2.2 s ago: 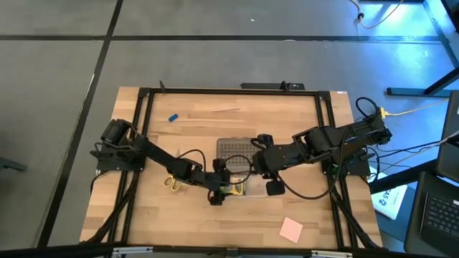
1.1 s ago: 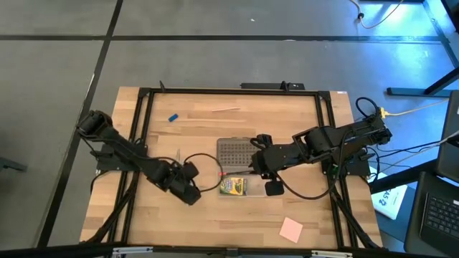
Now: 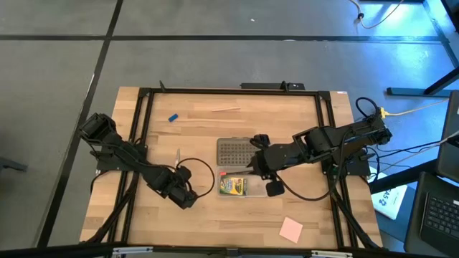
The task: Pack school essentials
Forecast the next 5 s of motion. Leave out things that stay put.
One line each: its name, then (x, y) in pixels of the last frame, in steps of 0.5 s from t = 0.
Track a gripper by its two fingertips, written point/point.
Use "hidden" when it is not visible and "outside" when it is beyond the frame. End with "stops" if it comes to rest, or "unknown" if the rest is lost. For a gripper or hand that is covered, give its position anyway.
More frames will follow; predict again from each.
robot's left gripper: (178, 185)/(191, 196) (175, 184)/(189, 192) (176, 182)/(190, 191) (176, 183)/(190, 191) (176, 184)/(190, 192) (180, 191)/(193, 201) (180, 191)/(192, 203) (179, 192)/(190, 203) (178, 193)/(185, 200) (178, 192)/(181, 195) (180, 192)/(180, 193)

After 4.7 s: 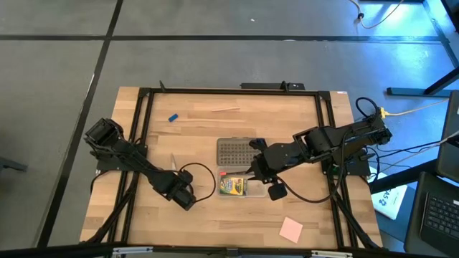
yellow-handled scissors: (176, 176) (178, 176) (182, 176) (189, 178) (196, 180) (216, 180) (231, 180) (234, 179) stops
robot's left gripper: (179, 192)/(180, 194) (180, 192)/(180, 193) (185, 194)/(185, 194) (189, 196)/(189, 196) (195, 195)/(195, 196) (206, 195)/(206, 195) (215, 188)/(215, 188) (221, 182)/(220, 183) stops

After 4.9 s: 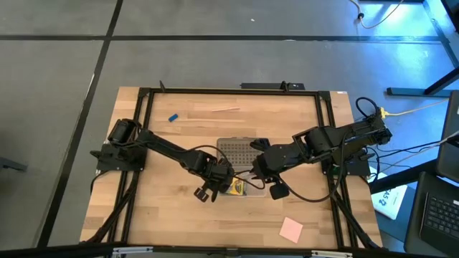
robot's left gripper: (219, 186)/(219, 186) (219, 185)/(219, 186) (220, 183)/(218, 187) (221, 181)/(218, 187) (219, 182)/(217, 189) (203, 182)/(202, 189) (195, 184)/(195, 192) (196, 186)/(196, 195) (199, 188)/(200, 197) (205, 195)/(204, 204) (205, 195)/(204, 204)
robot's right gripper: (252, 179)/(250, 174) (252, 179)/(250, 174) (252, 179)/(250, 174) (252, 179)/(250, 174) (251, 179)/(249, 174) (249, 180)/(248, 174) (276, 195)/(276, 195) (298, 222)/(298, 220) (298, 232)/(297, 219) (297, 235)/(297, 217) (295, 238)/(294, 221)

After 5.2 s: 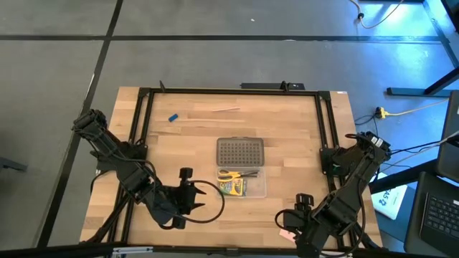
robot's right gripper: (295, 238)/(294, 221) (293, 236)/(295, 215) (292, 244)/(296, 222) (288, 249)/(291, 228) (286, 245)/(291, 225) (287, 241)/(292, 221) stops

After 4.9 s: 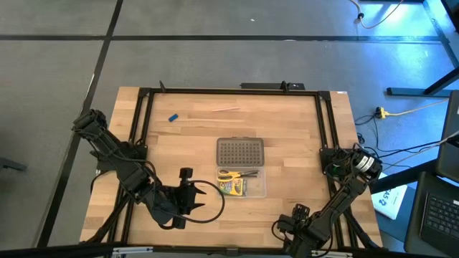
robot's right gripper: (287, 238)/(292, 219) (285, 236)/(290, 219) (282, 234)/(288, 218) (273, 228)/(276, 211) (253, 204)/(253, 187) (251, 198)/(250, 182) (252, 196)/(252, 180) (252, 196)/(251, 179) (252, 198)/(251, 179) (249, 196)/(248, 176) (245, 184)/(242, 163)

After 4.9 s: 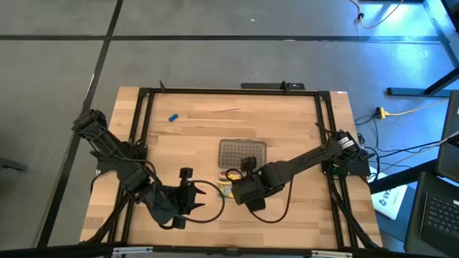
robot's left gripper: (206, 195)/(204, 204) (206, 194)/(205, 203) (191, 160)/(192, 169) (176, 148)/(178, 156) (172, 143)/(174, 150) (172, 141)/(175, 149) (173, 136)/(176, 144) (173, 131)/(176, 138) stops
robot's right gripper: (246, 193)/(242, 172) (241, 172)/(239, 152) (234, 157)/(232, 137) (229, 129)/(229, 111) (227, 126)/(229, 109) (229, 122)/(229, 109) (236, 114)/(237, 104) stops

